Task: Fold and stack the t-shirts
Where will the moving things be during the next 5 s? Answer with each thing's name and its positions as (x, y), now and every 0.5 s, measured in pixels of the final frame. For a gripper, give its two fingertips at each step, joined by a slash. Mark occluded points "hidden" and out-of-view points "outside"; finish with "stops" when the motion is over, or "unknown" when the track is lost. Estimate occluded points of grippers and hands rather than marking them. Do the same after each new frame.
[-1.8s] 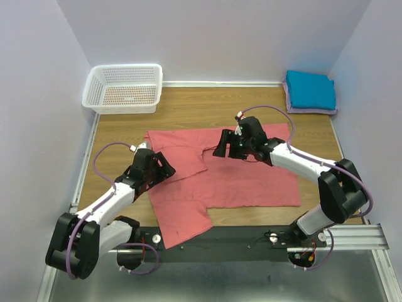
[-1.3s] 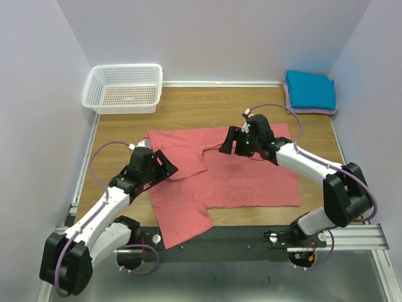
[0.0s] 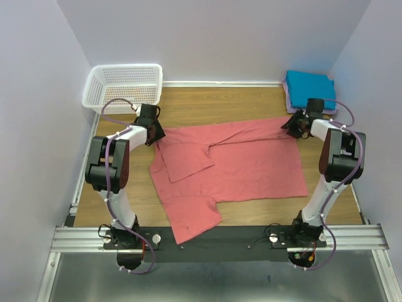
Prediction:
salmon red t-shirt: (224, 171) (225, 164) stops
robot's left gripper: (155, 138)/(161, 135) (156, 132)/(165, 128) (161, 157)/(172, 152) (159, 186)/(167, 182) (161, 190)/(168, 187) (166, 188)/(166, 188) (167, 184)/(167, 184) (168, 182)/(168, 182) (169, 180)/(169, 180) stops
robot's right gripper: (282, 128)/(287, 133) (284, 124)/(292, 130) (278, 139)/(289, 144) (276, 154)/(288, 159) (268, 156)/(281, 160) (267, 157)/(280, 161) (277, 162)/(290, 168) (297, 175)/(306, 183) (302, 186)/(309, 193) (302, 187)/(306, 191) (303, 188)/(303, 188)

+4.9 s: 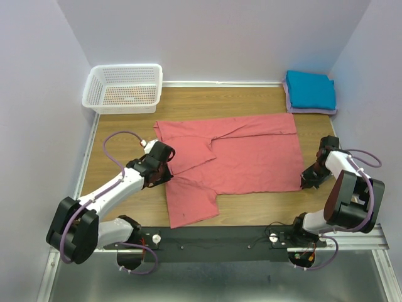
salmon red t-shirt: (226, 163) (226, 162) (226, 155) (225, 150) (224, 147) (224, 146) (224, 146) (224, 146) (224, 146) (225, 144) (226, 140)
robot's left gripper: (167, 178)/(167, 178) (163, 177)/(163, 177) (160, 167)/(160, 167) (159, 159)/(159, 159) (159, 152)/(159, 152) (160, 153)/(160, 153) (150, 150)/(159, 146) (167, 174)/(178, 172) (182, 184)/(191, 183) (188, 181)/(188, 181) (186, 142)/(186, 142)
robot's right gripper: (303, 188)/(303, 188) (308, 181)/(308, 181) (306, 166)/(306, 166) (301, 153)/(301, 153) (299, 151)/(299, 151) (298, 150)/(298, 150) (291, 142)/(300, 149) (276, 145)/(290, 153) (267, 157)/(283, 164) (267, 158)/(283, 164) (266, 154)/(284, 160)

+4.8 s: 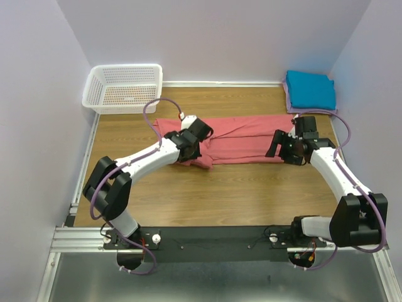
salmon red t-shirt: (225, 141) (226, 140) (226, 140) (226, 140) (226, 140) (226, 140) (226, 140) (225, 144) (224, 151) (223, 154) (223, 154)
robot's left gripper: (191, 154)/(191, 154) (183, 122)/(183, 122) (183, 119)/(184, 119) (160, 134)/(172, 131) (148, 164)/(159, 156) (153, 162)/(161, 156) (155, 161)/(159, 157) (154, 161)/(154, 161) (148, 175)/(148, 175) (135, 167)/(146, 157) (153, 157)/(165, 151)
robot's right gripper: (267, 155)/(283, 161) (264, 154)/(282, 160) (264, 153)/(281, 158) (280, 149)/(297, 159) (287, 155)/(296, 170) (289, 153)/(296, 167) (292, 154)/(296, 165) (298, 163)/(298, 163) (300, 173)/(300, 174) (296, 146)/(309, 159) (210, 146)/(227, 142)

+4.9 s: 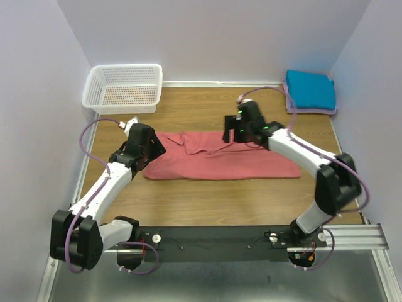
robot's left gripper: (151, 155)/(163, 148) (157, 170)/(168, 164) (158, 170)/(169, 164) (157, 173)/(168, 166) (156, 175)/(167, 168) (162, 146)/(173, 140) (176, 144)/(184, 139) (183, 143)/(188, 138) (185, 142)/(189, 138) stops
robot's right gripper: (224, 138)/(241, 137) (184, 149)/(200, 141) (185, 151)/(200, 142) (198, 140)/(213, 132) (216, 128)/(232, 122) (212, 131)/(227, 125) (214, 135)/(220, 133) (210, 131)/(214, 130) stops

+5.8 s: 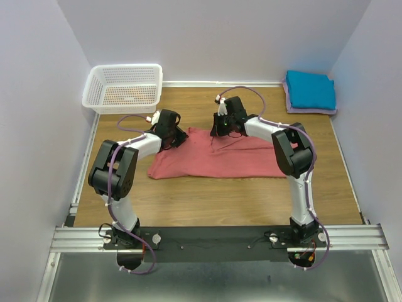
robot's left gripper: (184, 139)/(187, 136) (184, 138)/(184, 138) (170, 133)/(170, 133) (170, 136)/(170, 136) (167, 137)/(167, 137) (167, 134)/(167, 134) (169, 131)/(169, 131) (165, 139)/(165, 139) (164, 146)/(164, 146) (154, 140)/(160, 137) (170, 144)/(171, 144)
robot's right gripper: (210, 135)/(210, 135) (210, 135)/(210, 135) (211, 131)/(211, 131) (211, 136)/(211, 136) (209, 138)/(209, 138) (210, 132)/(210, 132) (210, 131)/(210, 131) (206, 143)/(206, 143) (204, 149)/(204, 149) (198, 153)/(205, 146) (199, 151)/(201, 150)

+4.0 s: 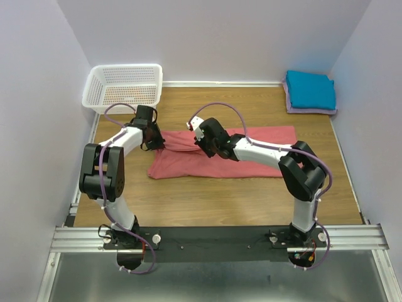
salmon red t-shirt: (224, 153) (224, 153) (224, 153) (224, 153) (224, 153) (224, 153) (223, 154) (223, 154) (223, 154) (229, 166) (223, 169)
robot's left gripper: (164, 146)/(164, 146) (154, 140)/(160, 137) (170, 144)/(171, 144) (163, 147)/(166, 146) (163, 147)/(169, 145) (153, 168)/(156, 166) (152, 161)/(156, 158) (174, 164)/(176, 163) (179, 147)/(182, 146) (184, 137)/(186, 136) (193, 126)/(196, 126)
robot's right gripper: (204, 149)/(204, 149) (198, 153)/(205, 146) (199, 151)/(201, 150) (211, 150)/(215, 148) (235, 159)/(242, 157) (247, 167)/(255, 166) (249, 170)/(257, 170) (246, 164)/(254, 164) (246, 168)/(255, 167) (233, 184)/(243, 182) (203, 200)/(213, 196)

